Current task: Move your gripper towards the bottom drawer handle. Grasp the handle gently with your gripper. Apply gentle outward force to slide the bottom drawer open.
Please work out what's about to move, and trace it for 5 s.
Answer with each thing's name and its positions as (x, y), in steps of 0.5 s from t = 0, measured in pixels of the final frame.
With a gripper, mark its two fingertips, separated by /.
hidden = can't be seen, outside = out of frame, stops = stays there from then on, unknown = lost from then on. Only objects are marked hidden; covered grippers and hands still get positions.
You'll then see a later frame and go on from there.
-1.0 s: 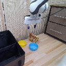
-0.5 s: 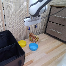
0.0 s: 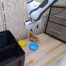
gripper: (37, 28)/(32, 30) (40, 27)/(35, 31) (43, 26)/(39, 31) (46, 25)/(43, 31) (51, 25)/(48, 30) (54, 26)/(52, 31) (57, 28)/(55, 33) (55, 29)/(53, 33) (55, 29)/(53, 34) (55, 30)/(54, 34) (55, 30)/(55, 31)

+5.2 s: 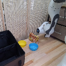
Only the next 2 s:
brown fabric drawer: (57, 32) (56, 33) (55, 34) (54, 34) (54, 34)
red and yellow food box: (34, 38) (34, 38) (33, 38) (32, 39) (32, 41)
gripper: (54, 30)/(54, 31) (50, 32)/(50, 33) (47, 34)/(47, 34) (46, 33)/(46, 35) (45, 28)/(44, 32)

